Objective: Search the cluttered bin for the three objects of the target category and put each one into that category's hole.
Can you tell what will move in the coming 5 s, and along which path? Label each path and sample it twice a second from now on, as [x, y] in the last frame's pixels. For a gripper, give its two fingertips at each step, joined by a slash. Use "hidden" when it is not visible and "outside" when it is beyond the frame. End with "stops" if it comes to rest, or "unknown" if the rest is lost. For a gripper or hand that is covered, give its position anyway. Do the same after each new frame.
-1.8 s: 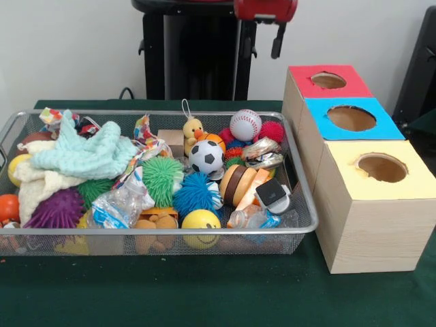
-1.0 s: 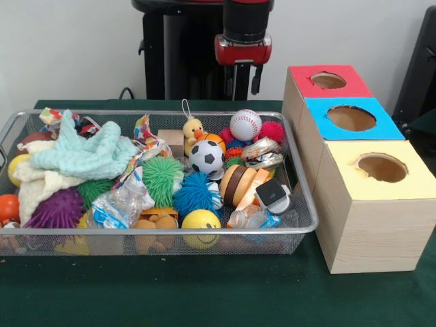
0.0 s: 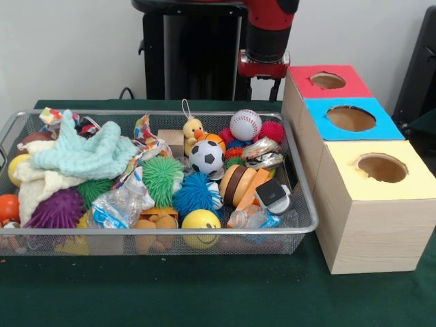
small soccer ball: [206, 157] [206, 157] [206, 157] [206, 157] [206, 157] [206, 157] [206, 159] [204, 161] [198, 162] [193, 161] [193, 161]
gripper: [268, 103]/[249, 102] [267, 102]/[248, 101] [262, 100]/[243, 99] [250, 94]/[230, 93] [228, 104]/[207, 102] [213, 121]/[190, 120] [210, 140]/[187, 140] [212, 149]/[188, 149] [174, 149]/[149, 148] [123, 150]/[96, 147] [130, 162]/[103, 160]

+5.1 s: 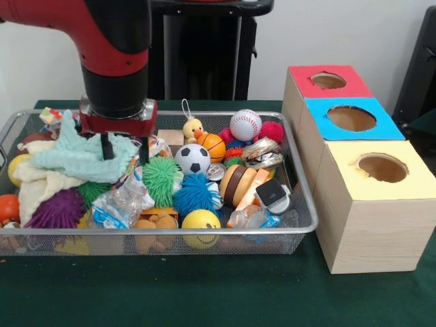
crushed plastic bottle with blue label: [117, 208] [121, 207] [123, 208] [121, 209] [113, 209] [108, 211] stops
mint green knitted cloth: [87, 154] [100, 155] [110, 156] [110, 157] [109, 157] [110, 156] stops
crumpled colourful wrapper: [140, 172] [142, 179] [142, 185] [140, 189] [136, 192] [134, 195] stops
gripper: [134, 164]/[108, 163] [170, 178]/[145, 178] [185, 187]/[159, 188] [183, 199]/[157, 200] [178, 216]/[151, 217] [167, 223]/[139, 225] [150, 197]/[121, 198] [137, 174]/[105, 173] [142, 181]/[111, 180] [146, 192]/[116, 192] [136, 199]/[107, 199]

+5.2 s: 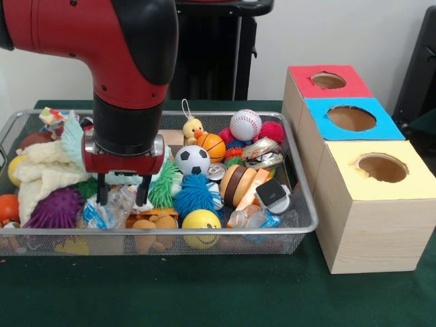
crushed plastic bottle with blue label: [108, 210] [110, 210] [113, 209] stops
gripper: [132, 206]/[104, 207] [132, 222]/[103, 223] [144, 229]/[116, 231] [163, 208]/[136, 209] [168, 190]/[141, 189] [147, 179]/[119, 176] [126, 182]/[97, 178] [129, 177]/[102, 173] [143, 173]/[118, 171] [142, 180]/[118, 179] [137, 184]/[112, 183]

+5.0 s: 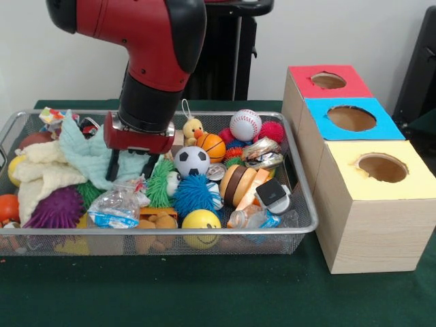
gripper: [137, 184]/[112, 183] [143, 187]/[118, 185] [158, 181]/[132, 180] [170, 159]/[143, 157] [174, 163]/[146, 162] [177, 164]/[150, 164] [167, 190]/[138, 190] [154, 221]/[123, 221] [134, 223]/[104, 223] [139, 213]/[110, 213] [158, 209]/[130, 210]

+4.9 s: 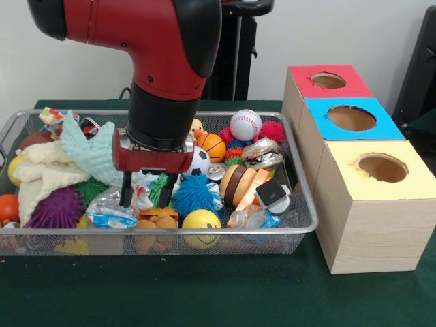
crushed plastic bottle with blue label: [114, 207] [114, 207] [113, 207] [110, 207] [110, 207] [110, 207] [110, 207] [109, 207] [104, 207] [97, 206] [91, 206]
gripper: [155, 209]/[128, 209] [166, 211]/[139, 212] [166, 213]/[140, 215] [145, 209]/[117, 209] [128, 192]/[98, 190] [129, 190]/[99, 188] [140, 205]/[110, 204] [141, 213]/[113, 213] [124, 215]/[96, 215] [117, 215]/[89, 215] [106, 216]/[100, 216]

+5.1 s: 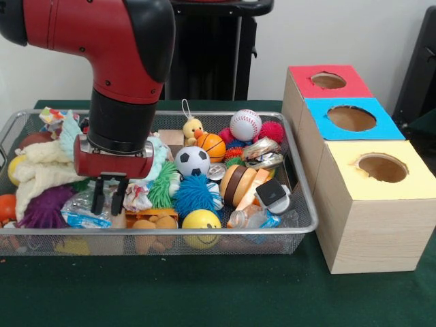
crushed plastic bottle with blue label: [89, 206] [92, 204] [97, 201] [110, 214] [107, 217] stops
gripper: [106, 216]/[100, 216] [106, 215]/[100, 215] [116, 198]/[110, 198] [124, 175]/[123, 175] [129, 159]/[129, 159] [151, 150]/[151, 150] [154, 155]/[154, 155] [138, 149]/[138, 149] [131, 122]/[131, 122] [140, 93]/[140, 93] [110, 70]/[110, 70]

